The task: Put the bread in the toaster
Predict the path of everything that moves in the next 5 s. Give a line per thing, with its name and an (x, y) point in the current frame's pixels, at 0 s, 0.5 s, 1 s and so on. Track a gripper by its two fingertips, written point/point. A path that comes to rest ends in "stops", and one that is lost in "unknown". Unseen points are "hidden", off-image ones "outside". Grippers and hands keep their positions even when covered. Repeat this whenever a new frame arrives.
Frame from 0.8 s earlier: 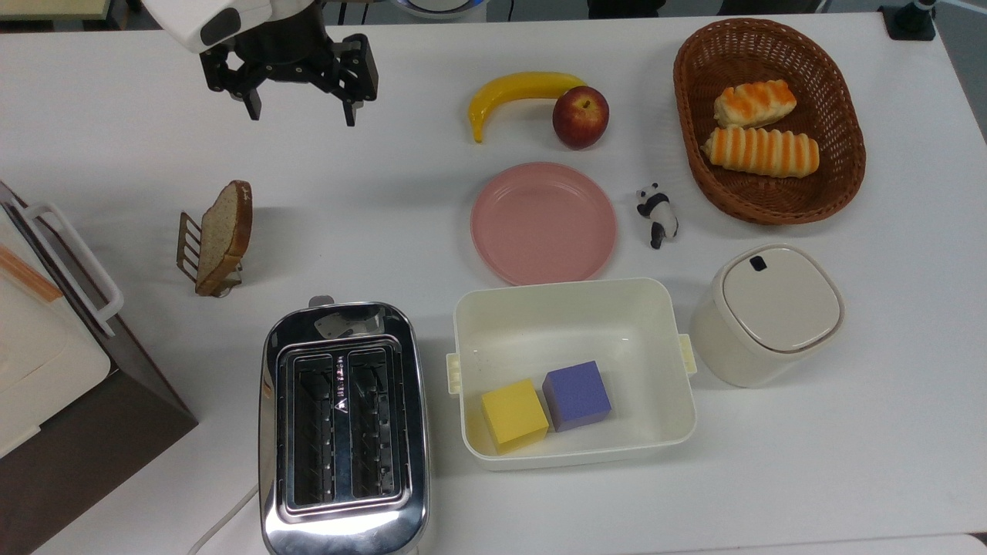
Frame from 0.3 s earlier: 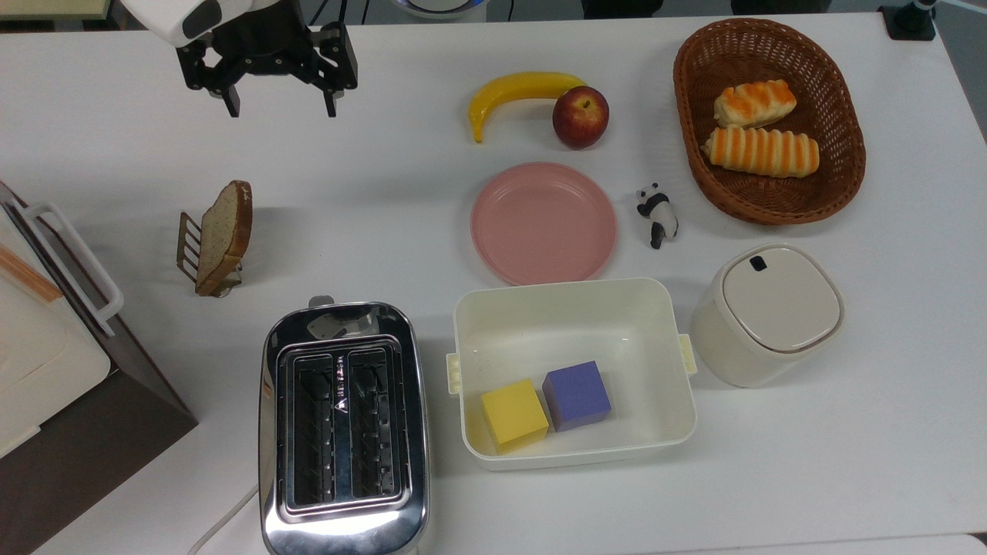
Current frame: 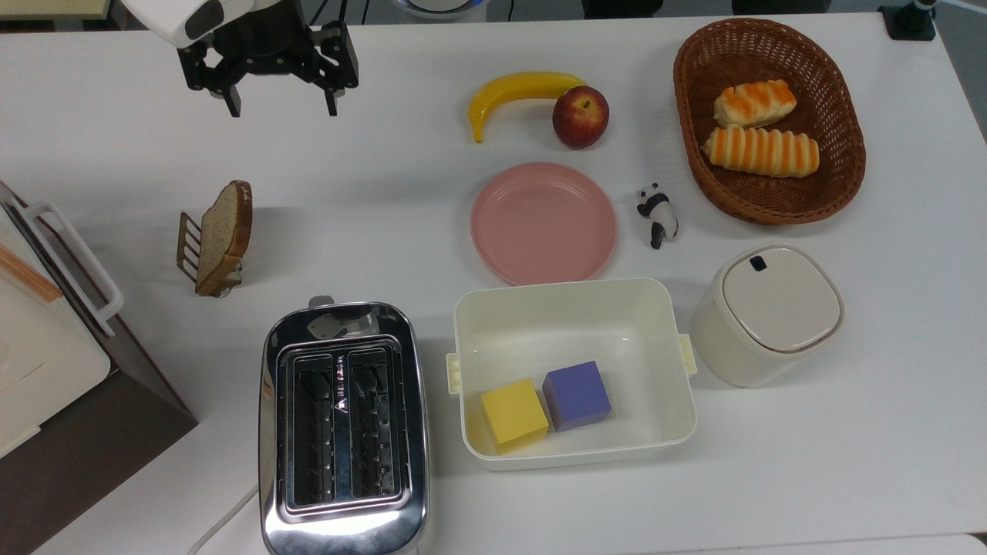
slice of bread: (225, 237) (225, 237) (225, 237) (225, 237) (225, 237) (225, 237) (226, 238) (228, 239) (213, 235) (195, 234) (192, 250)
gripper: (242, 109)/(330, 109) (244, 110)/(332, 109) (233, 115)/(319, 116) (231, 140)/(313, 142) (218, 162)/(297, 165) (217, 186)/(294, 188) (230, 200)/(281, 200) (243, 201)/(262, 201) (228, 194)/(242, 195) (195, 173)/(210, 175) (210, 195)/(226, 198)

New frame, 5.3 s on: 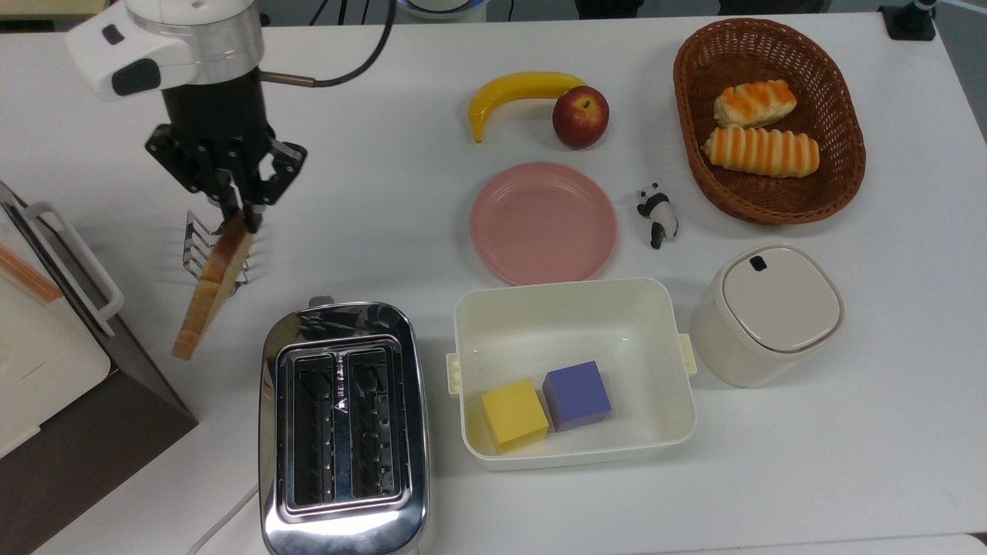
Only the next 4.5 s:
slice of bread: (214, 284) (252, 321) (303, 356) (310, 368) (292, 373) (289, 374) (312, 391) (328, 426) (328, 436) (328, 436)
gripper: (238, 224)/(255, 227) (279, 260)/(297, 262) (326, 286)/(343, 286) (340, 298)/(357, 298) (307, 300)/(324, 300) (284, 301)/(304, 302) (307, 310)/(334, 310) (277, 297)/(360, 298) (268, 242)/(357, 242) (251, 170)/(339, 174)

